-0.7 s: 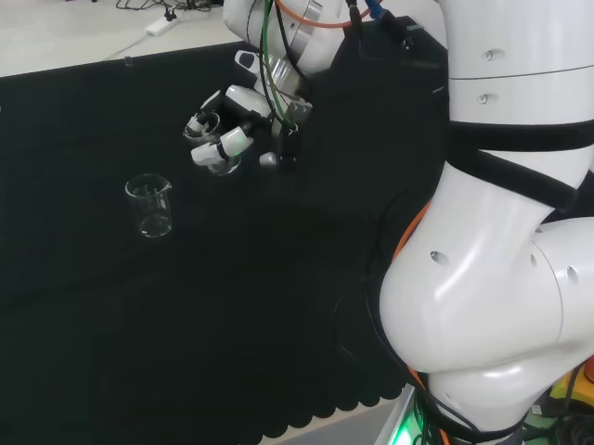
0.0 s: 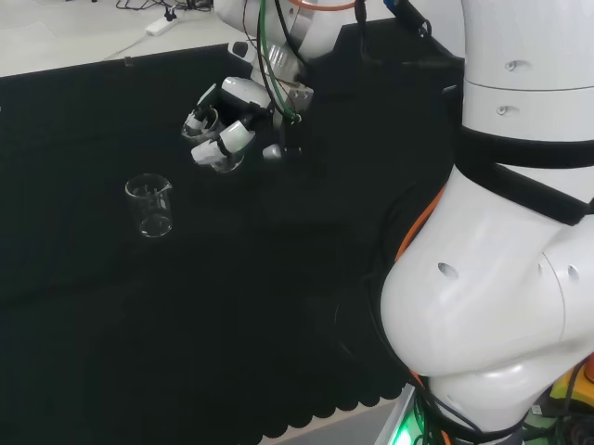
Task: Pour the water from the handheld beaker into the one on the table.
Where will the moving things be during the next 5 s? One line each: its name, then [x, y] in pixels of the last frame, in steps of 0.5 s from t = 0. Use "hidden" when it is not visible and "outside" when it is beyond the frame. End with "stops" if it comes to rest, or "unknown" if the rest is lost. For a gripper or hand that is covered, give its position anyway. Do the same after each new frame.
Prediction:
clear glass beaker: [213, 142] [208, 149] [200, 152] [192, 160] [189, 163] [188, 163] [187, 161] [183, 159] [181, 158] stops
robot's hand: [202, 148] [198, 157] [191, 162] [184, 171] [182, 175] [182, 174] [184, 171] [178, 171] stops

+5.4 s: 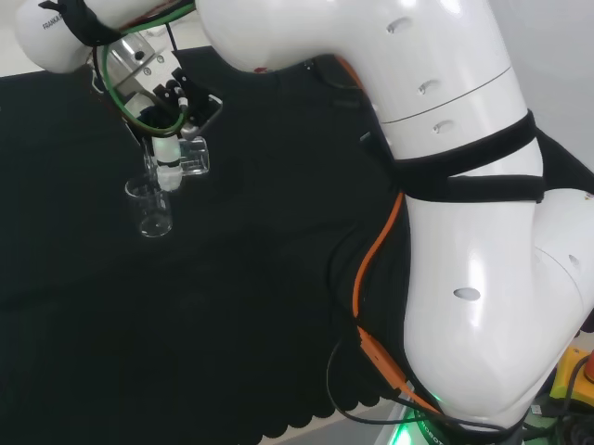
robot's hand: [176, 169] [171, 168] [171, 166] [176, 171] [174, 170] [176, 169] [176, 168] [174, 166] [170, 167] [166, 167] [162, 168]

